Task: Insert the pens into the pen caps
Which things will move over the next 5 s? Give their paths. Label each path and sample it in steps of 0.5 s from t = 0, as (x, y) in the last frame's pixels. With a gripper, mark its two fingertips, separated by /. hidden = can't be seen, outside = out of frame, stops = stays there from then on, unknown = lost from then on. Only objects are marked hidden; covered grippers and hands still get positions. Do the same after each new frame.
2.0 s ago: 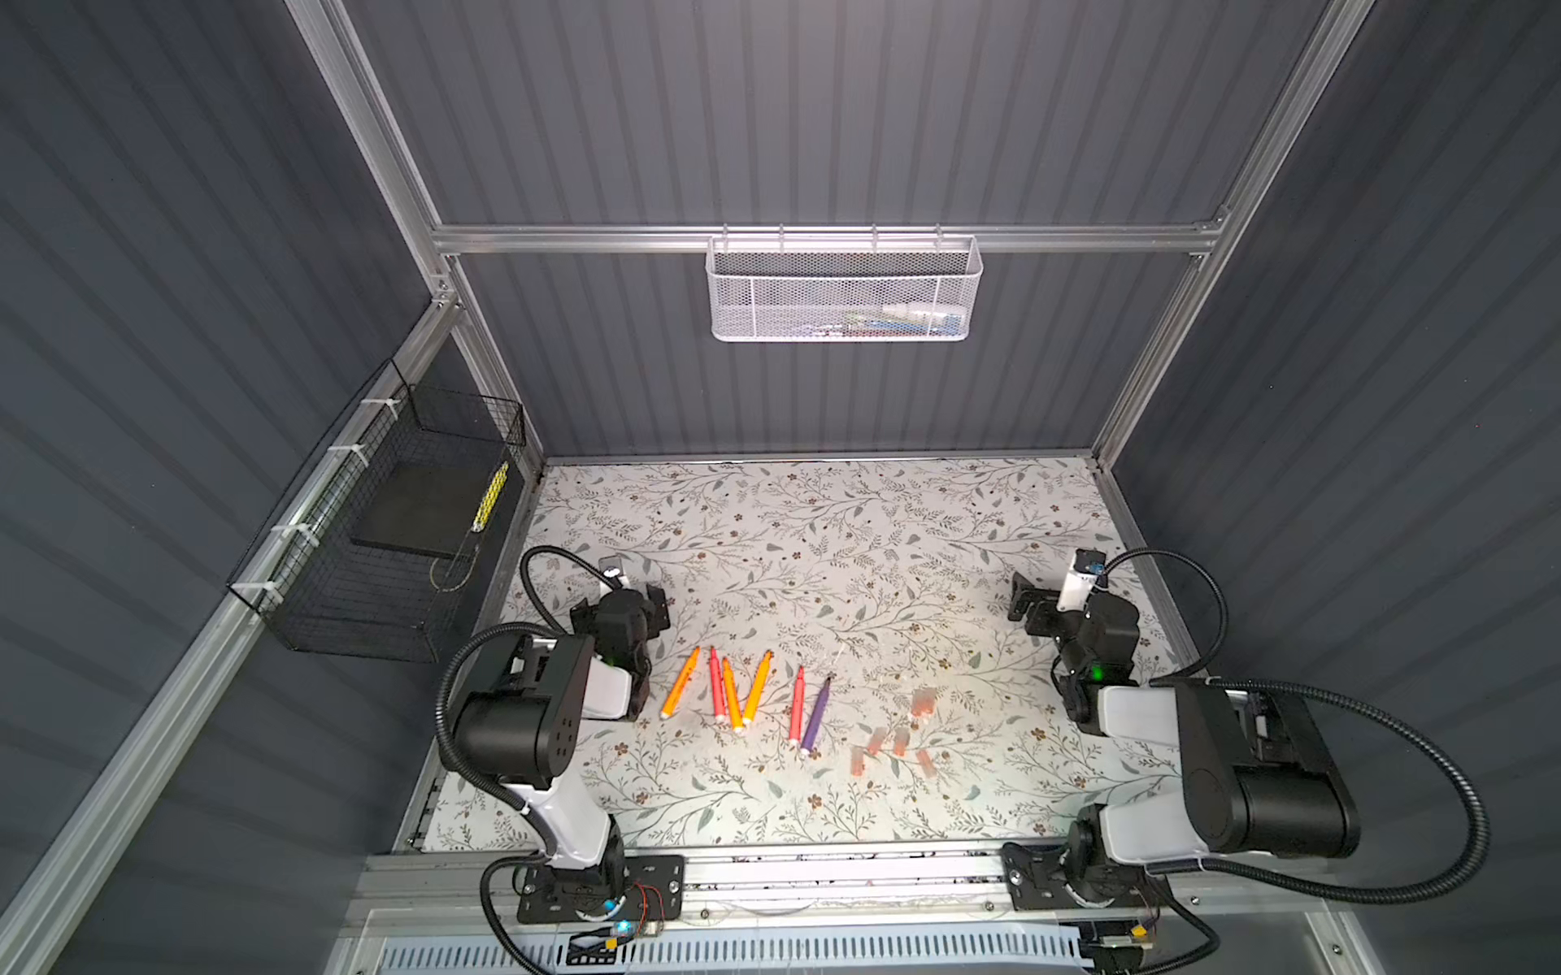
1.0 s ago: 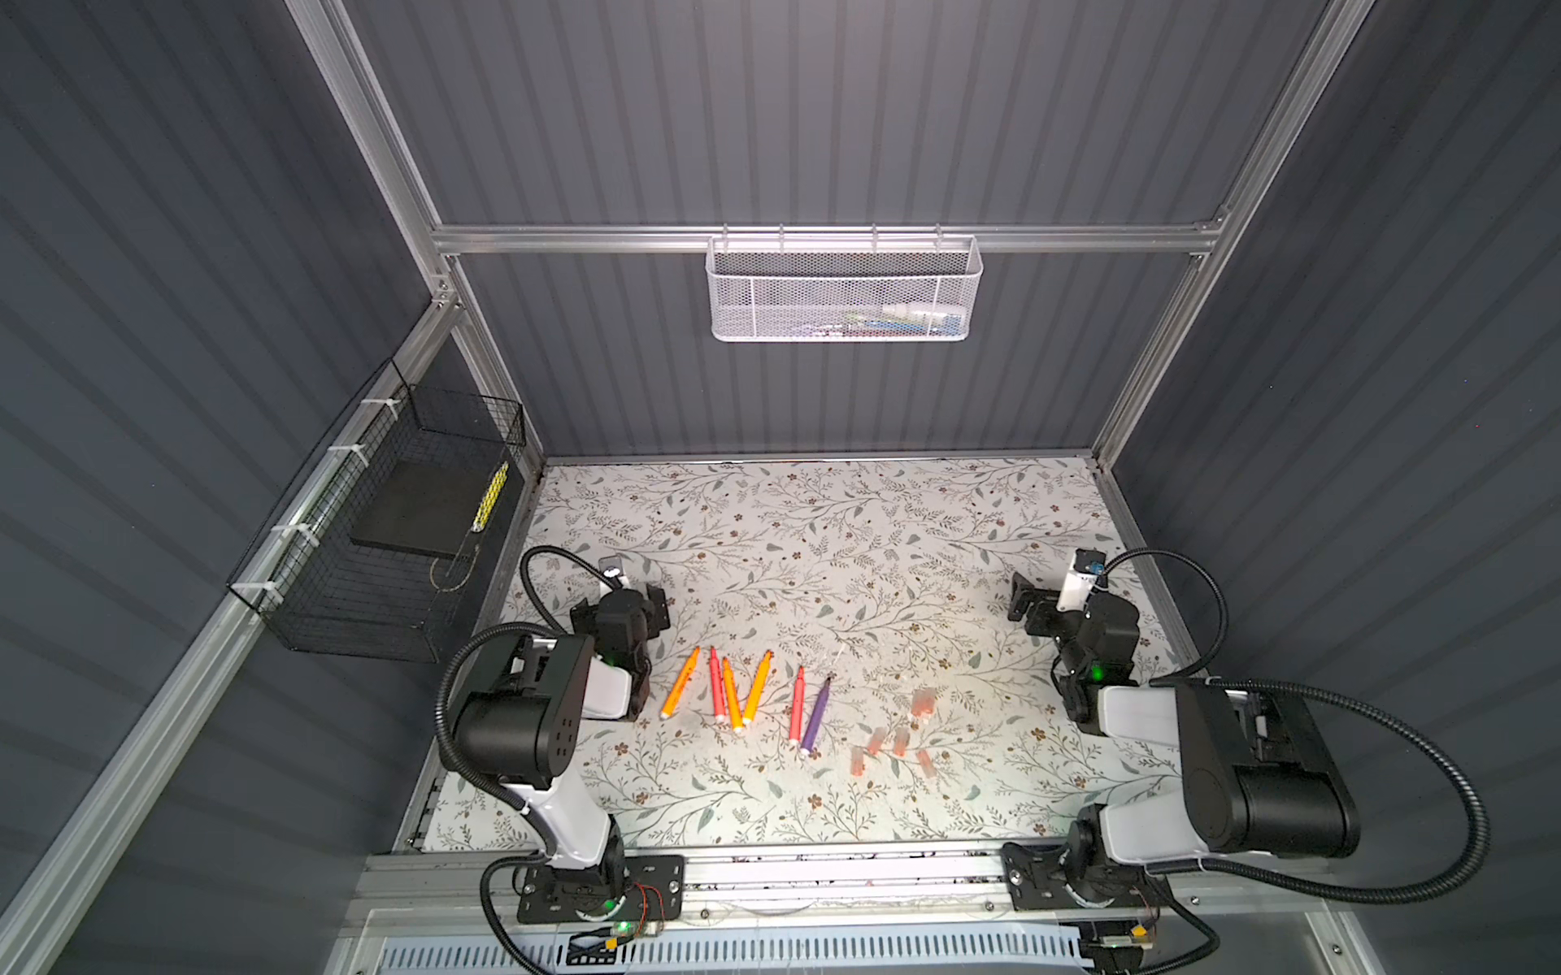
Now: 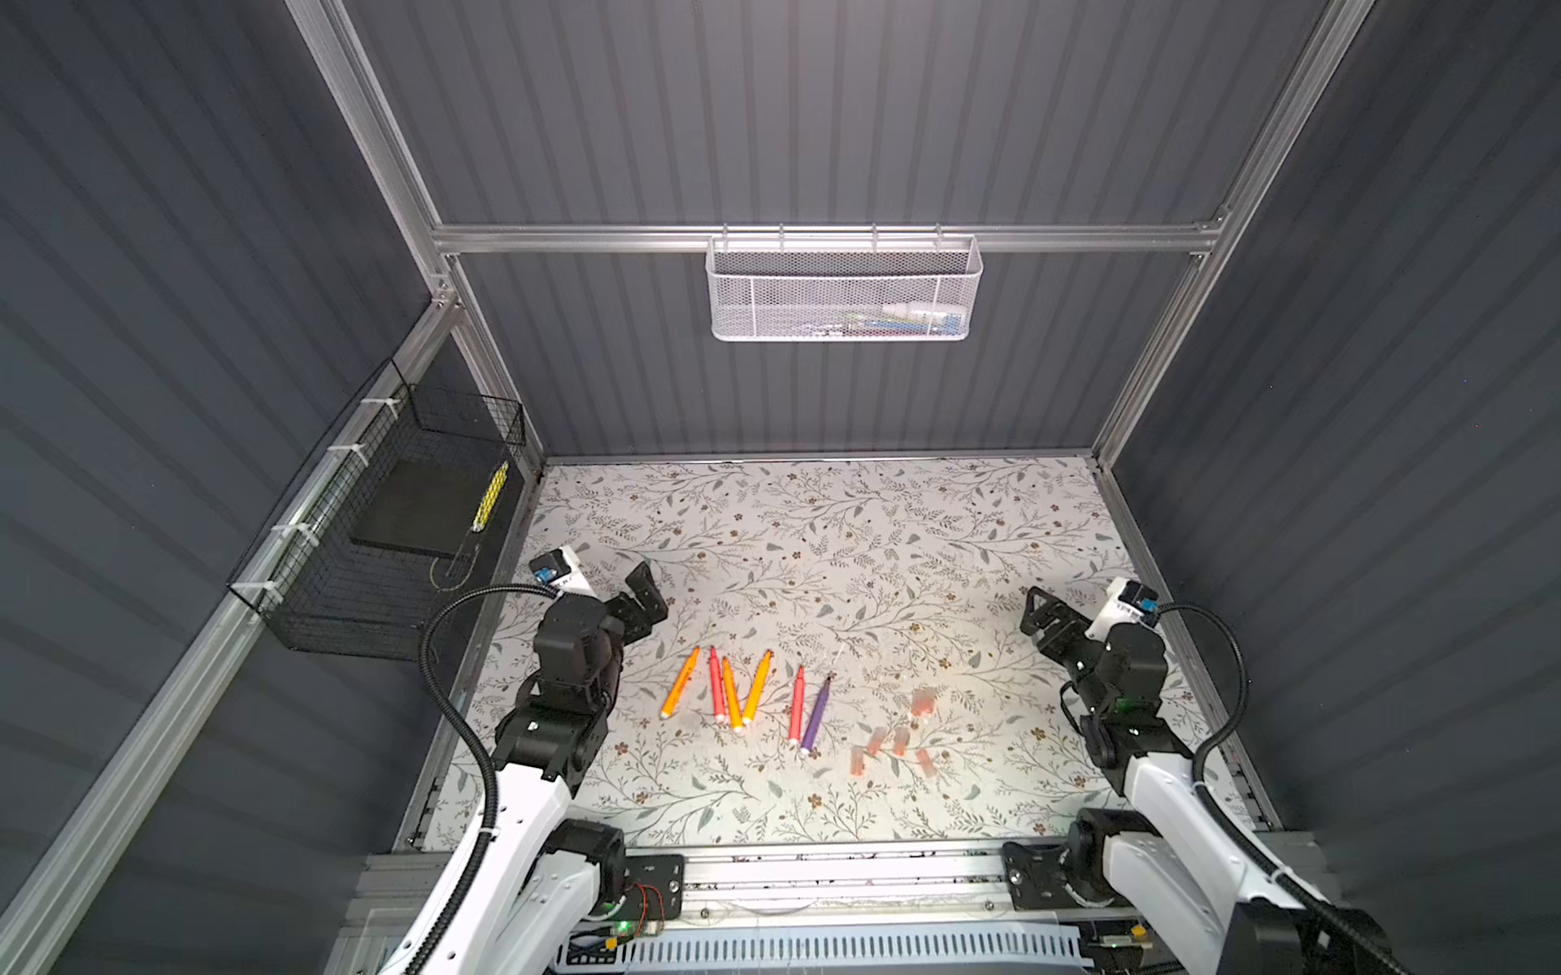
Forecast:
purple pen: (817, 714) (817, 714) (817, 714) hidden hidden hidden hidden hidden (866, 653) (878, 668) (881, 668)
robot's left gripper: (585, 594)/(645, 567) (640, 608)/(687, 591) (754, 679)/(792, 683) (806, 719)/(838, 731) (812, 718)/(839, 728) (806, 723)/(829, 732) (811, 726)/(822, 730) (819, 712)/(827, 715) (858, 666)/(866, 670) (874, 671)/(882, 676) (878, 675)/(886, 680)
robot's right gripper: (1035, 588)/(1080, 613) (1012, 582)/(1053, 602) (992, 578)/(1029, 589) (983, 581)/(1019, 589) (976, 579)/(1015, 586) (971, 584)/(1012, 590) (973, 583)/(1013, 590) (963, 582)/(1004, 588) (921, 623)/(944, 624) (892, 633)/(906, 634) (881, 633)/(888, 633)

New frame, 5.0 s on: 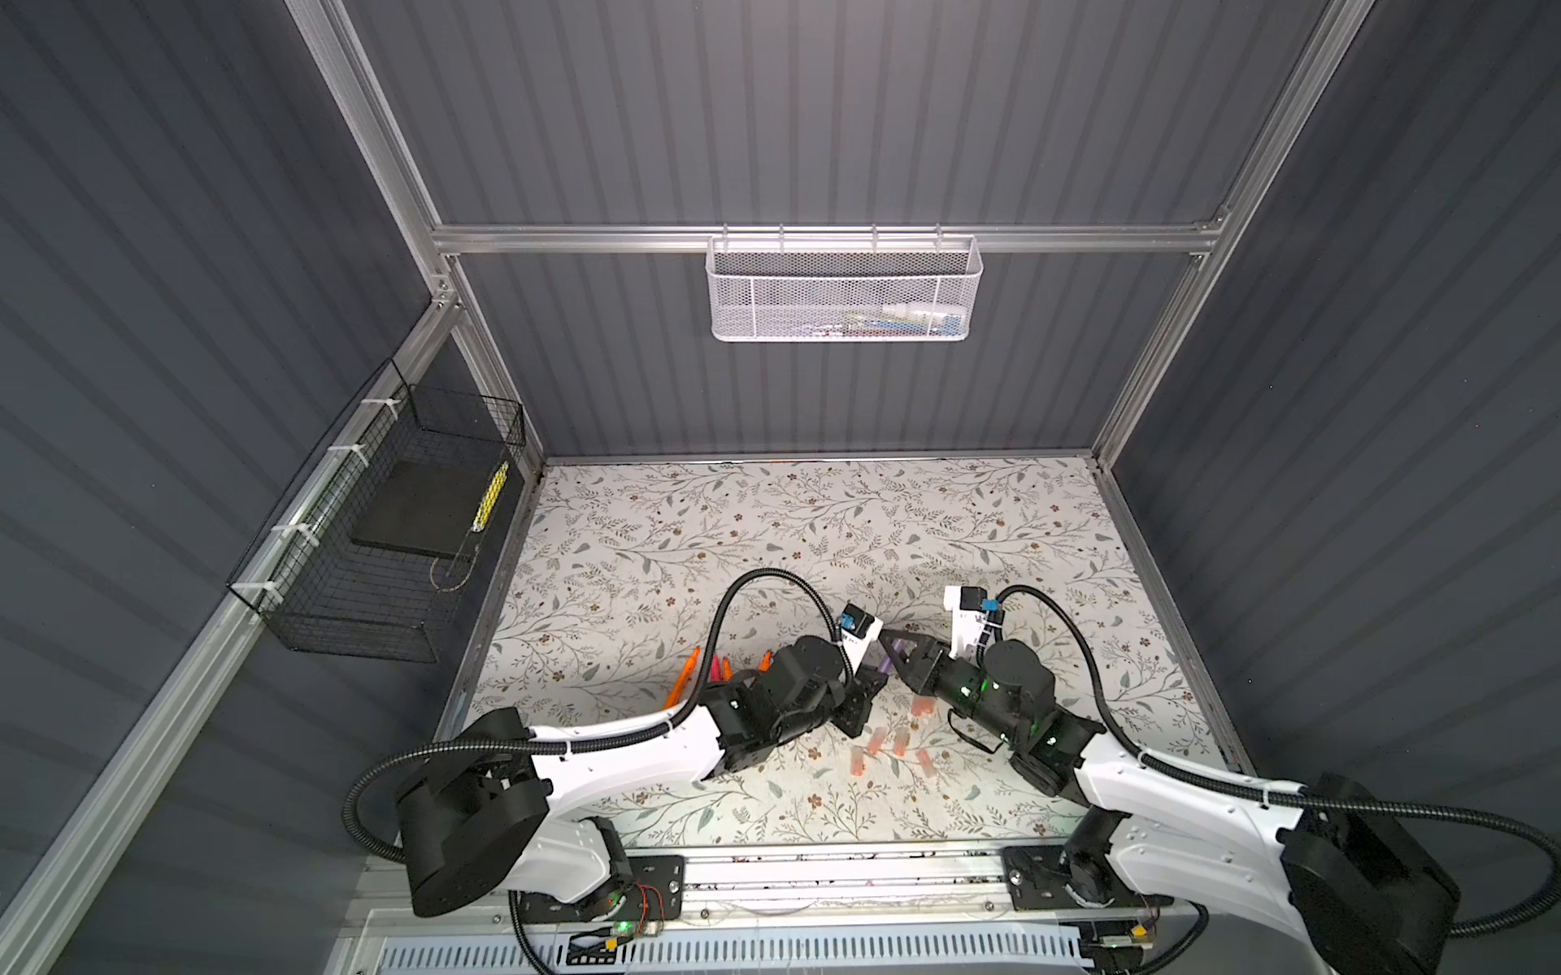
purple pen: (881, 668) (876, 668) (864, 666) (842, 660) (822, 657) (812, 663) (801, 668) (792, 672) (789, 670) (786, 668) (797, 682)
robot's left gripper: (878, 675)/(886, 680) (869, 670)/(891, 685) (870, 671)/(891, 686) (875, 677)/(882, 682) (821, 665)/(829, 668) (798, 662)/(806, 664) (797, 677)/(804, 680) (801, 679)/(809, 682) (804, 680)/(811, 683) (796, 676)/(804, 679) (801, 687)/(809, 691)
robot's right gripper: (881, 633)/(888, 633) (876, 636)/(880, 636) (867, 643)/(871, 643) (863, 642)/(869, 641) (889, 643)/(919, 646) (933, 697)/(964, 706) (933, 713)/(955, 717) (924, 697)/(939, 700) (925, 684)/(937, 686) stops

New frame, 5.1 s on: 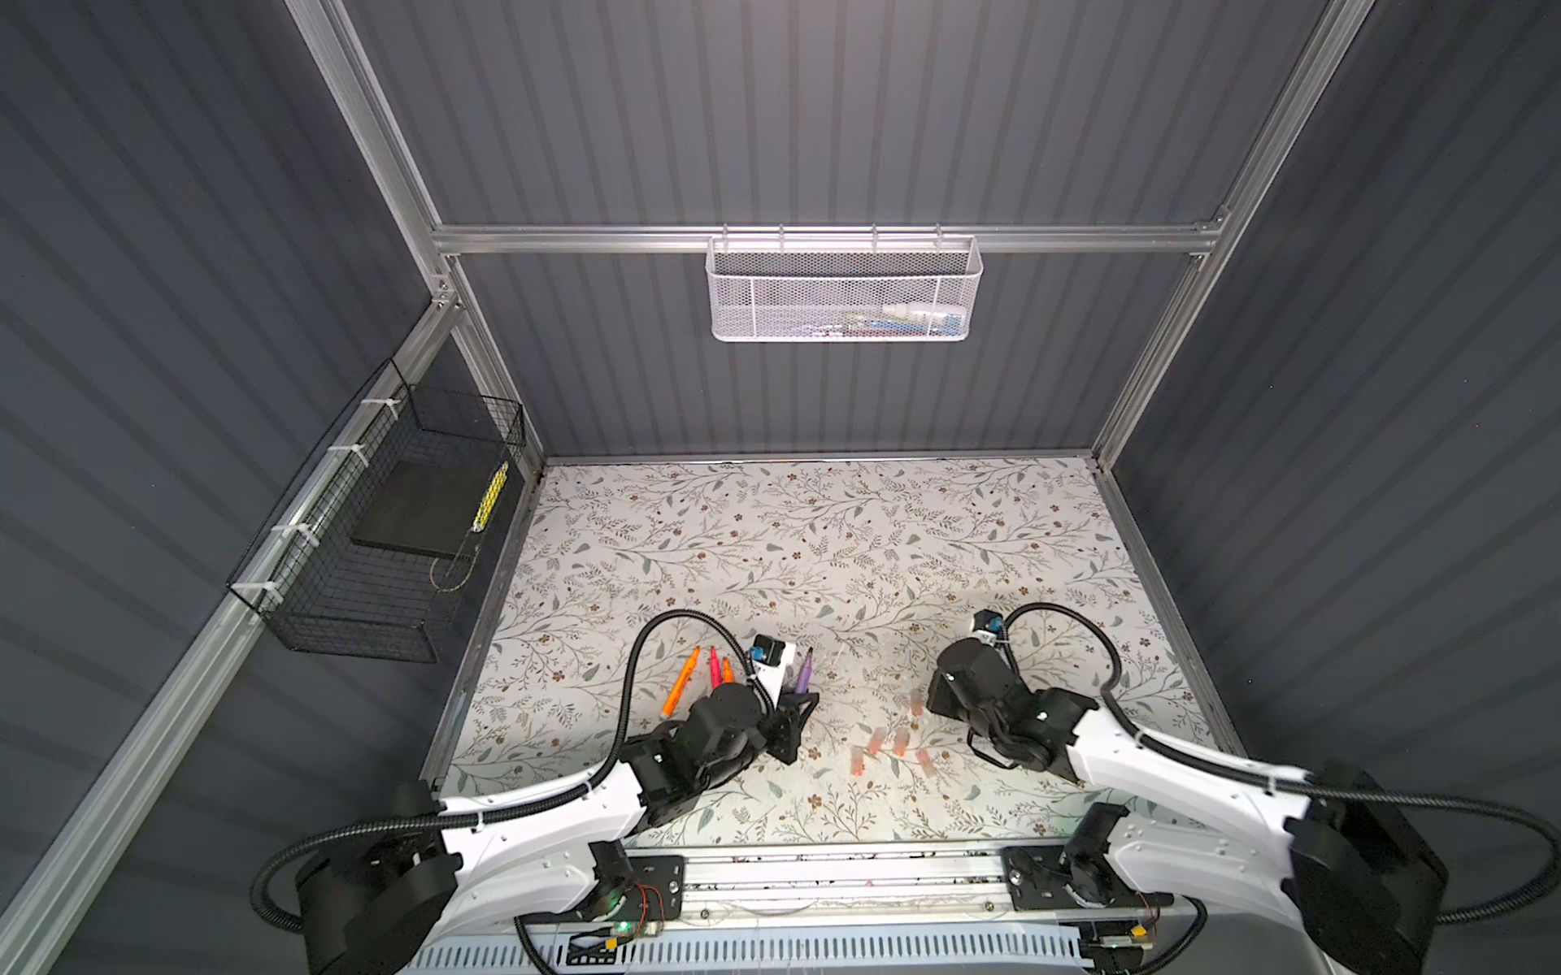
purple pen: (800, 685) (837, 690) (849, 692) stops
translucent pink pen cap: hidden (956, 641) (920, 624) (895, 622) (874, 626) (865, 635) (859, 643) (861, 646) stops
robot's left gripper: (809, 694)/(816, 698) (845, 701)/(851, 706) (859, 704)/(865, 709) (865, 704)/(870, 709) (867, 704)/(873, 709) (864, 695)/(870, 701) (859, 694)/(865, 699) (866, 693)/(872, 697) stops
robot's right gripper: (935, 672)/(942, 674) (955, 636)/(960, 637) (921, 618)/(924, 619) (895, 618)/(899, 618) (872, 620)/(875, 620) (868, 625)/(871, 625) (860, 636)/(863, 636) (864, 640)/(866, 639) (864, 638)/(868, 636) (868, 646)/(869, 643) (864, 656)/(874, 645)

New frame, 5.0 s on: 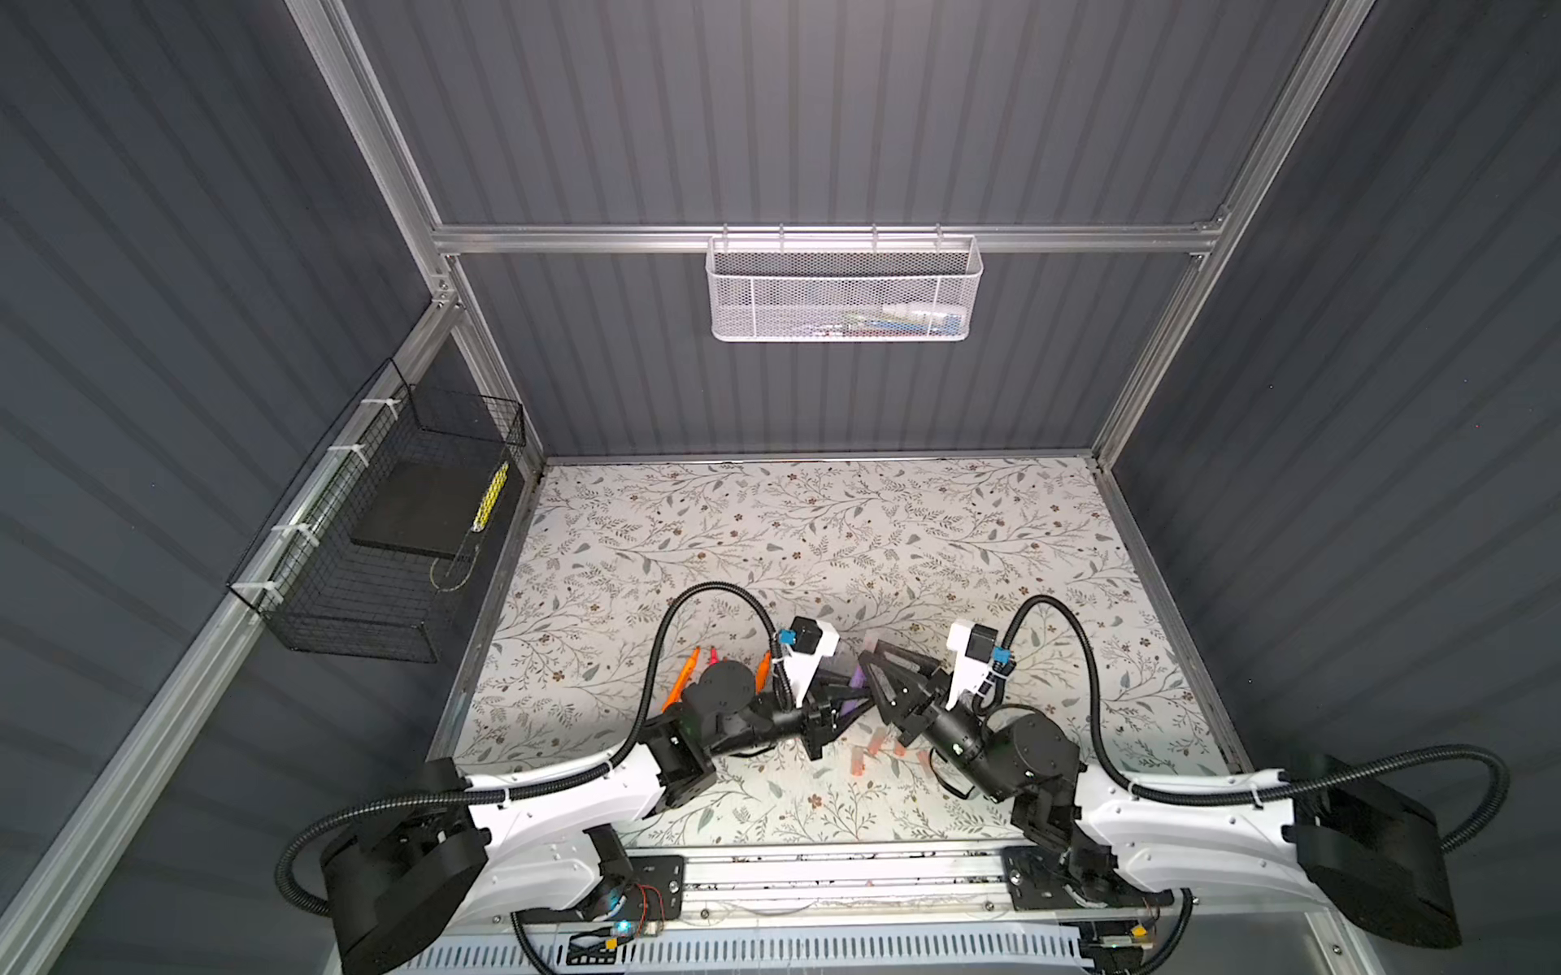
purple pen: (854, 690) (856, 685) (856, 690) (861, 690) (871, 692) (851, 688) (847, 691) (826, 678) (818, 656) (823, 607) hidden
translucent pink pen cap: (866, 656) (868, 656) (868, 661) (876, 661) (885, 661) (868, 656) (862, 660) (841, 648) (829, 626) (829, 578) hidden
robot's left gripper: (875, 688)/(879, 695) (873, 689)/(878, 696) (870, 695)/(875, 702) (874, 693)/(879, 701) (883, 695)/(887, 703) (858, 687)/(864, 694) (862, 698)/(865, 706) (833, 677)/(839, 684) (834, 678)/(839, 684) (829, 613)/(837, 617) (839, 614)/(847, 615)
robot's right gripper: (864, 656)/(874, 645) (883, 652)/(903, 634) (859, 636)/(875, 629) (866, 636)/(870, 634) (882, 643)/(885, 641) (859, 642)/(863, 640) (856, 653)/(859, 649) (832, 637)/(836, 636) (823, 649)/(835, 645) (864, 629)/(908, 639) (895, 616)/(932, 626)

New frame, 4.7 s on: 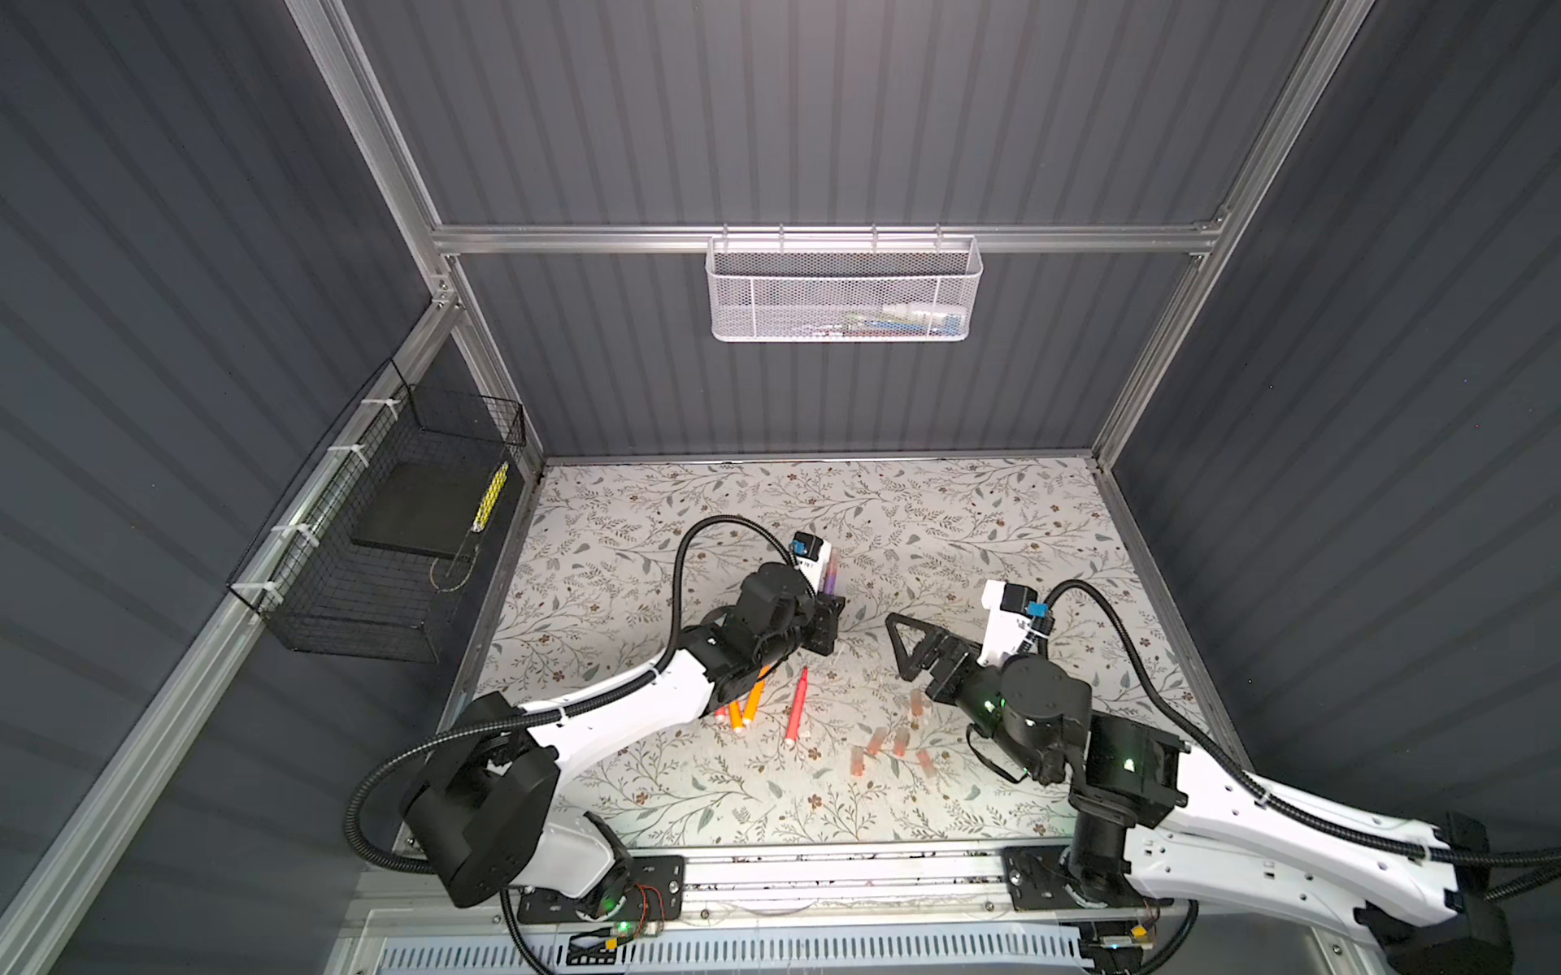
purple pen: (829, 590) hidden hidden hidden hidden (868, 648) stops
translucent pink pen cap: (834, 561) hidden hidden hidden hidden (878, 619) stops
robot's left gripper: (836, 600)/(844, 603) (848, 627)/(856, 629) (854, 651)/(862, 653) (860, 649)/(868, 651) (860, 643)/(879, 649) (829, 623)/(852, 629) (793, 686)/(810, 690) (797, 702)/(816, 705) (792, 715)/(813, 718) stops
robot's right gripper: (889, 619)/(928, 631) (903, 619)/(939, 625) (930, 612)/(981, 621) (981, 613)/(1034, 635) (1017, 612)/(1072, 642) (1036, 618)/(1091, 652) stops

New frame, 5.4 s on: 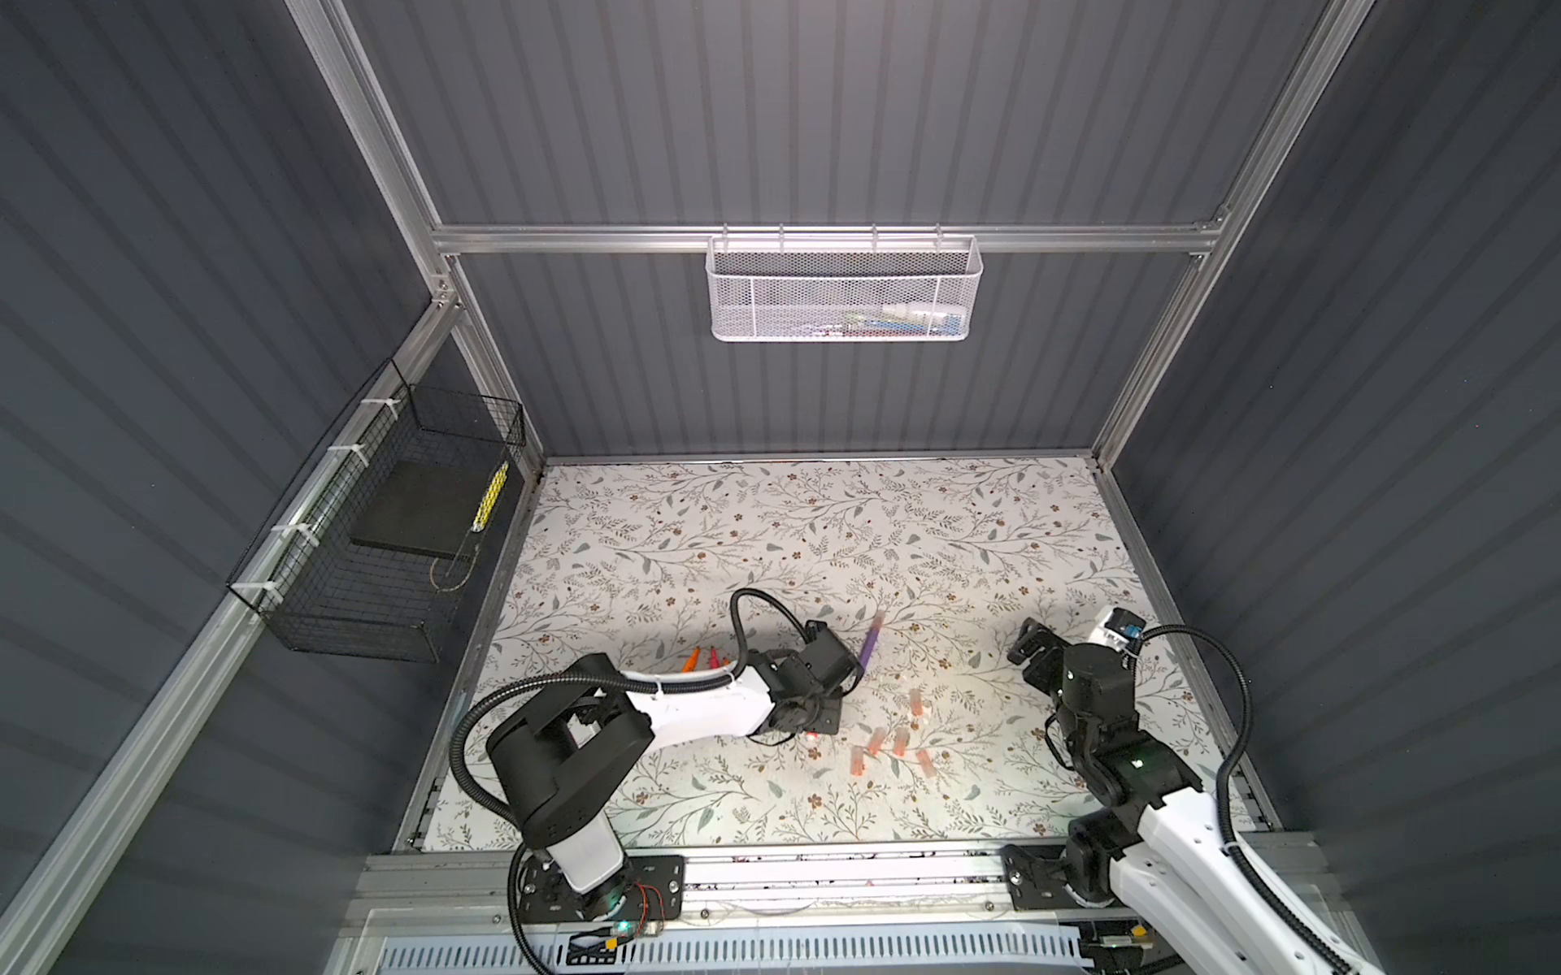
pink pen: hidden (820, 679) (836, 674) (851, 680) (856, 680) (854, 678) (847, 672) (841, 667) (828, 662) (813, 657) (810, 656)
robot's left gripper: (816, 710)/(823, 711) (817, 671)/(823, 671) (838, 681)/(844, 682) (850, 683)/(856, 684) (854, 684)/(860, 685) (852, 685)/(864, 688) (852, 689)/(862, 691) (854, 692)/(861, 694) (836, 687)/(843, 688) (824, 675)/(831, 676) (819, 678)/(826, 679)
robot's right gripper: (1030, 619)/(1083, 650) (966, 628)/(1009, 647) (859, 646)/(893, 652) (843, 645)/(863, 650) (847, 643)/(852, 644) (843, 646)/(848, 647) (833, 645)/(837, 646) (833, 648)/(838, 649) (872, 652)/(899, 655) (919, 665)/(950, 671) (921, 688)/(948, 692)

